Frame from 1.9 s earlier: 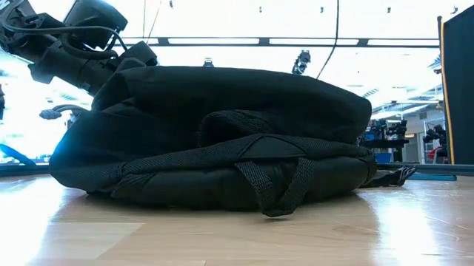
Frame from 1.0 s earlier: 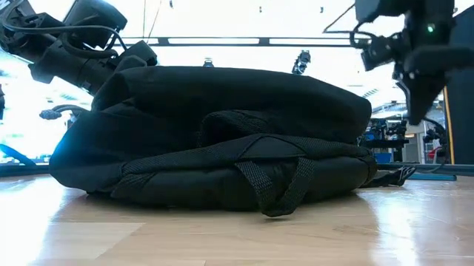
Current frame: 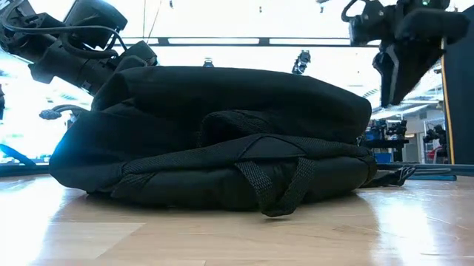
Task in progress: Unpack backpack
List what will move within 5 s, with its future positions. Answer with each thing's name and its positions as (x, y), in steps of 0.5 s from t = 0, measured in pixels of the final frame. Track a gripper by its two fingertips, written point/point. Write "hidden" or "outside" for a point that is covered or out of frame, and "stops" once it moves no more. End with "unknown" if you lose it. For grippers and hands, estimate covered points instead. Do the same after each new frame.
black backpack: (216, 139) (216, 139) (216, 139) (216, 142) (219, 146) (224, 139) (228, 133) (224, 136) (219, 143) stops
white mesh pouch with yellow zipper: hidden hidden hidden hidden hidden hidden (232, 60) (234, 59) (255, 93) (261, 100) (260, 97)
black cable: (416, 172) (416, 172) (416, 172) (414, 172) (411, 172) (408, 172) (406, 172) (404, 172) (396, 172) (387, 173) (387, 173)
robot's left gripper: (182, 121)/(182, 121) (182, 121)/(182, 121) (183, 119)/(183, 119) (185, 116)/(185, 116) (185, 115)/(185, 115) (183, 118)/(183, 118) (182, 121)/(182, 121) (180, 123)/(180, 123) (167, 134)/(167, 134) (171, 133)/(171, 133) (172, 133)/(172, 133)
robot's right gripper: (394, 103)/(384, 105) outside (221, 76)/(216, 84) (222, 125)/(222, 119) (227, 133)/(226, 133) (233, 63)/(233, 63) (245, 2)/(245, 2) outside outside (263, 36)/(254, 36) (206, 106)/(206, 85)

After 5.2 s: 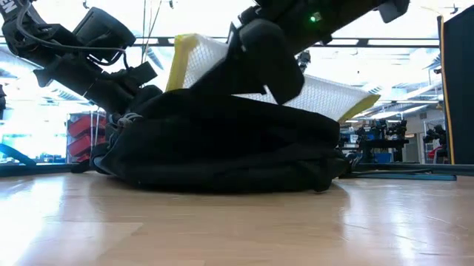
black backpack: (221, 143) (217, 143) (213, 144) (212, 146) (211, 148) stops
white mesh pouch with yellow zipper: (259, 95) (257, 85) (285, 61) (306, 66) (331, 90) (343, 100) (341, 99) (325, 98) (318, 107) (311, 116) (305, 121)
dark calculator: hidden hidden hidden (218, 118) (235, 118) (246, 118) (248, 121) hidden hidden hidden hidden
robot's left gripper: (172, 134)/(172, 134) (166, 138)/(166, 138) (162, 140)/(162, 140) (160, 141)/(160, 141) (153, 145)/(153, 145) (154, 149)/(154, 149) stops
robot's right gripper: (193, 94)/(198, 80) (193, 72)/(193, 71) outside outside outside outside outside outside (234, 73)/(234, 71) (247, 116)/(248, 108) (253, 121)/(253, 121)

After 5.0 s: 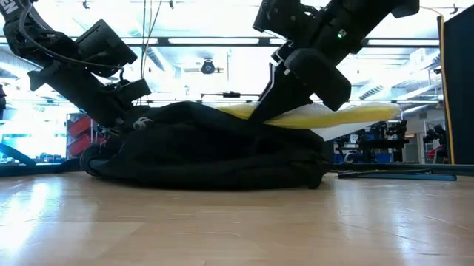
black backpack: (207, 149) (209, 144) (207, 147) (205, 137) (204, 133) (204, 133) (204, 133) (198, 133) (190, 133) (182, 143) (182, 143)
white mesh pouch with yellow zipper: (305, 121) (315, 74) (333, 59) (344, 92) (351, 103) (357, 99) (362, 95) (363, 120) (363, 151) (363, 170) (363, 164)
dark calculator: hidden (241, 96) (277, 63) (270, 93) (273, 103) (284, 98) (294, 93) (323, 123) (357, 162) (378, 185) (378, 185)
small pink box: hidden (315, 106) (363, 92) (358, 121) (369, 138) (391, 146) (414, 154) hidden hidden hidden hidden
robot's left gripper: (155, 150)/(155, 150) (155, 150)/(155, 150) (165, 139)/(165, 139) (194, 63)/(194, 63) (190, 3)/outside (175, 11)/(158, 9) (202, 36)/(189, 37) (194, 143)/(188, 148) (171, 123)/(168, 126) (184, 44)/(179, 42) (204, 60)/(198, 59)
robot's right gripper: (253, 121)/(253, 121) (270, 35)/(270, 35) outside (325, 56)/(325, 56) (318, 73)/(318, 73) (375, 63)/(375, 63) (398, 28)/(398, 28) (449, 9)/(449, 9) outside (370, 79)/(370, 79) (379, 156)/(379, 156)

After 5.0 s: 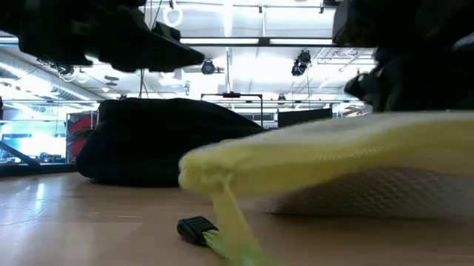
black backpack: (182, 143) (164, 143) (164, 143) (163, 143) (163, 143) (163, 143) (163, 143) (163, 143) (163, 143) (135, 146) (126, 148)
white mesh pouch with yellow zipper: (363, 164) (355, 153) (355, 153) (354, 154) (354, 154) (355, 150) (357, 148) (348, 130) (337, 107) (230, 118) (238, 143)
dark calculator: (378, 185) (318, 174) (315, 173) (312, 172) (311, 171) (320, 170) (325, 168) (341, 155) (359, 140) (263, 148) (273, 164)
small pink box: hidden hidden hidden (363, 163) (363, 163) hidden hidden hidden (261, 59) (178, 89) (189, 140)
robot's left gripper: (204, 60)/(198, 59) (213, 92)/(208, 93) (223, 99)/(214, 104) (265, 121)/(250, 141) (250, 146)/(224, 186) (271, 131)/(269, 166) (276, 144)/(276, 148) (304, 95)/(303, 99) (274, 42)/(273, 45) (191, 79)/(190, 81) (192, 142)/(191, 145)
robot's right gripper: (379, 156)/(379, 156) (318, 166)/(318, 166) (314, 164)/(314, 164) (313, 164)/(313, 164) (313, 164)/(313, 164) (308, 161)/(308, 161) (307, 159)/(307, 159) (311, 145)/(311, 145) (297, 70)/(297, 70) (301, 62)/(301, 62) (311, 67)/(311, 68)

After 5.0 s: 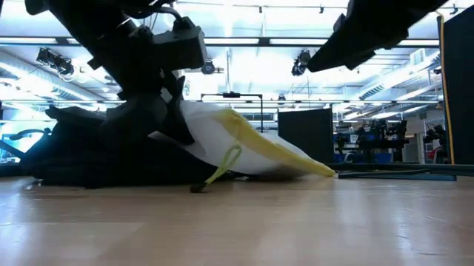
white mesh pouch with yellow zipper: (238, 143) (248, 138) (258, 133) (256, 131) (248, 126) (248, 122) (249, 131) (250, 140) (250, 142) (250, 142) (256, 140)
dark calculator: (273, 164) (285, 164) (298, 164) stops
small pink box: (189, 140) (198, 136) (207, 132) (201, 133) (207, 124) (226, 132) hidden hidden hidden hidden hidden
robot's left gripper: (192, 142)/(191, 145) (214, 140)/(214, 142) (206, 147)/(206, 149) (201, 138)/(201, 144) (200, 93)/(199, 100) (206, 71)/(205, 77) (188, 84)/(185, 95) outside (263, 73)/(257, 104) (266, 112)/(259, 147) (264, 128)/(260, 147)
robot's right gripper: (311, 67)/(311, 68) (306, 134)/(299, 138) (302, 136)/(295, 141) (302, 117)/(294, 125) (291, 121)/(287, 128) (286, 122)/(283, 128) (280, 123)/(280, 128) (279, 124)/(278, 128) (280, 123)/(279, 127) (281, 123)/(280, 128) (298, 118)/(293, 125)

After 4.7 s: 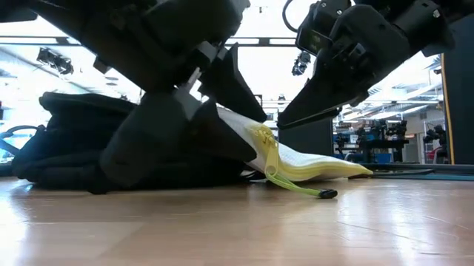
black backpack: (127, 146) (127, 146) (127, 146) (127, 146) (126, 146) (121, 146) (116, 146) (111, 146) stops
white mesh pouch with yellow zipper: (250, 142) (259, 139) (267, 134) (267, 123) (263, 112) (247, 108) (231, 105) (226, 123) (230, 146) (257, 154) (265, 149)
dark calculator: (296, 166) (297, 164) (298, 162) (298, 160) (297, 155) (283, 149) (268, 143) (266, 147) (283, 158) (316, 166) (322, 166)
small pink box: hidden hidden (274, 151) (284, 138) (266, 125) (234, 114) (201, 103) (190, 128) (211, 143) (253, 171) (268, 169)
robot's left gripper: (264, 121)/(257, 153) (264, 137)/(264, 138) (286, 108)/(286, 108) (296, 79)/(296, 79) (281, 52)/(281, 52) (221, 50)/(221, 50) (147, 27)/(147, 27) (118, 72)/(118, 72) (113, 124)/(113, 124) (157, 138)/(157, 138) (184, 131)/(184, 131)
robot's right gripper: (282, 122)/(280, 127) (316, 114)/(307, 122) (318, 110)/(306, 125) (295, 117)/(292, 123) (298, 126)/(298, 126) (307, 140)/(307, 140) (349, 151)/(349, 151) (392, 164)/(391, 164) (380, 150)/(370, 149) (369, 118)/(351, 119) (367, 161)/(348, 149)

